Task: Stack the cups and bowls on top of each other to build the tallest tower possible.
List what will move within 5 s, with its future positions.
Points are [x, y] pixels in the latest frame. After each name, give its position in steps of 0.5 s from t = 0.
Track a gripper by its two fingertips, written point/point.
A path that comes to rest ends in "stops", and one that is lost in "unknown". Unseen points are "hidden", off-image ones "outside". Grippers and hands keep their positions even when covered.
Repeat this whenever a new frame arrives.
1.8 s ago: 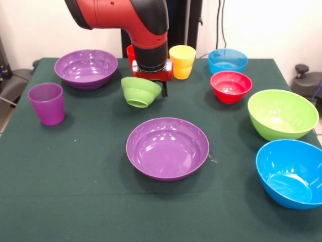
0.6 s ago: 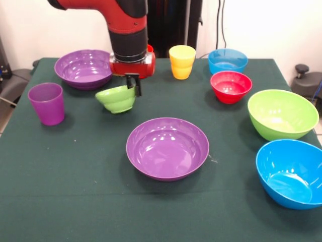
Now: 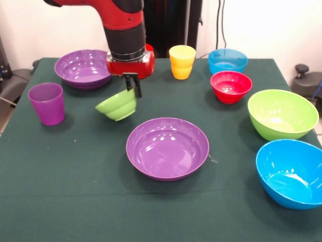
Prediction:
small green bowl: [117, 105] [121, 106] [121, 101] [132, 79] [147, 67] [170, 86] [193, 126] [190, 158] [176, 169] stops
shallow purple bowl: [168, 149] [168, 149] [168, 149] [168, 149] [168, 149] [168, 149] [168, 149] [171, 150] [169, 156] [168, 161] [168, 162]
gripper: [137, 97]/[137, 97] [141, 99]/[141, 99] [141, 95]/[141, 95] [151, 74]/[151, 74] [167, 55]/[167, 55] [196, 70]/[196, 70] [220, 113]/[220, 113] [217, 149]/[217, 149] [202, 165]/[202, 165] [198, 163]/[198, 163] [199, 161]/[199, 161]

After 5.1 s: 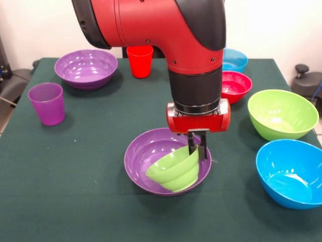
small green bowl: [174, 169] [170, 168] [160, 156] [149, 152] [150, 151] [151, 151] [170, 157] [167, 156] stops
shallow purple bowl: [168, 162] [168, 162] [166, 161] [161, 159] stops
gripper: [200, 160]/[200, 160] [197, 158]/[197, 158] [185, 146]/[185, 146] [172, 144]/[172, 144] [174, 143]/[174, 143] [177, 142]/[173, 142] [188, 140]/[169, 141] [191, 140]/[172, 140] [193, 137]/[174, 137] [197, 113]/[177, 113] [207, 75]/[185, 76]

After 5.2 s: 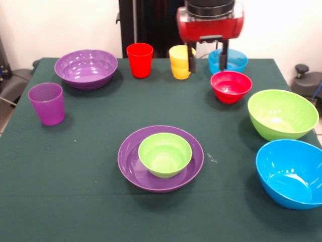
gripper: [222, 70]/[199, 71] [254, 91]/[232, 93] [275, 116]/[254, 117] [270, 126]/[251, 126] [260, 123]/[243, 124] [259, 124]/[242, 125] [259, 124]/[242, 125] [258, 125]/[245, 125] [256, 129]/[253, 129] [256, 128]/[253, 129] [253, 125]/[251, 125]

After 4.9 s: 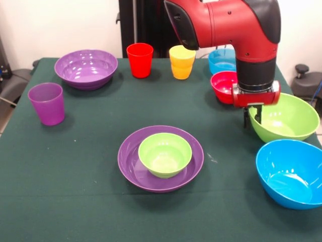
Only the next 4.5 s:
large green bowl: [284, 118] [271, 103] [254, 73] [256, 62] [259, 69] [242, 91] [209, 104] [184, 111] [171, 110] [168, 111]
gripper: [256, 128]/[253, 128] [242, 110]/[242, 110] [219, 74]/[219, 74] [222, 64]/[222, 64] [223, 68]/[223, 68] [206, 92]/[206, 92] [175, 105]/[175, 105] [155, 112]/[155, 112] [142, 111]/[142, 111] [146, 114]/[146, 114]

